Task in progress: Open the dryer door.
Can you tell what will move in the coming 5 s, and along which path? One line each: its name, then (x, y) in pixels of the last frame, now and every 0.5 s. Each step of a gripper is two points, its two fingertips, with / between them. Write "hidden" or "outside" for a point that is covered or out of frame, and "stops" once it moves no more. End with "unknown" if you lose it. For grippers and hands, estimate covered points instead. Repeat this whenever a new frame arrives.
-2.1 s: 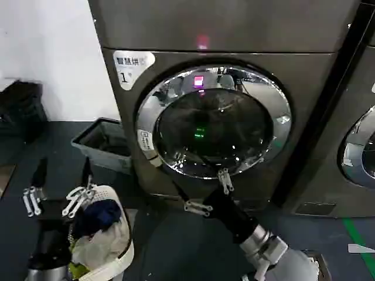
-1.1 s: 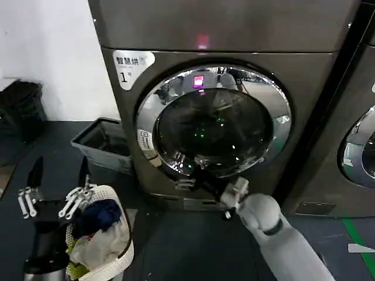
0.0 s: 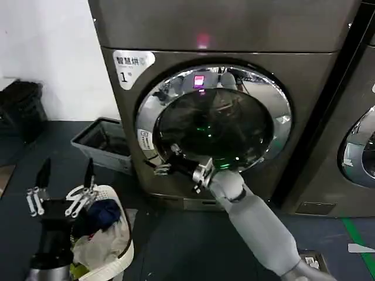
round glass dryer door with chrome rim: (213, 123) (212, 127) (212, 133) (214, 142) (216, 151) (218, 158) (218, 158) (232, 167) (281, 185) (318, 194) (339, 191)
robot's left gripper: (55, 161)/(94, 162) (58, 161)/(94, 161) (62, 154)/(91, 155) (75, 142)/(100, 146) (106, 140)/(126, 148) (138, 140)/(153, 151) (170, 150)/(184, 166) (195, 162)/(207, 181) (229, 174)/(241, 197) (270, 187)/(283, 214) (302, 194)/(316, 224)
robot's right gripper: (143, 160)/(157, 144) (139, 170)/(150, 152) (146, 196)/(153, 174) (155, 222)/(157, 195) (173, 241)/(170, 209) (191, 241)/(188, 209) (226, 216)/(228, 188) (288, 175)/(303, 155) outside outside outside

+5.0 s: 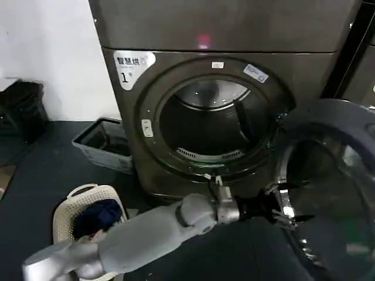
round glass dryer door with chrome rim: (339, 191) (342, 184) (345, 177) (347, 170) (347, 167) (348, 164) stops
robot's left gripper: (302, 194)/(316, 224) (325, 187)/(342, 217) (332, 177)/(350, 205) (338, 169)/(357, 197) (336, 162)/(355, 188) (326, 161)/(346, 189) (274, 169)/(288, 199) (209, 168)/(219, 194) (162, 190)/(168, 214) (118, 201)/(123, 225) (90, 220)/(91, 246)

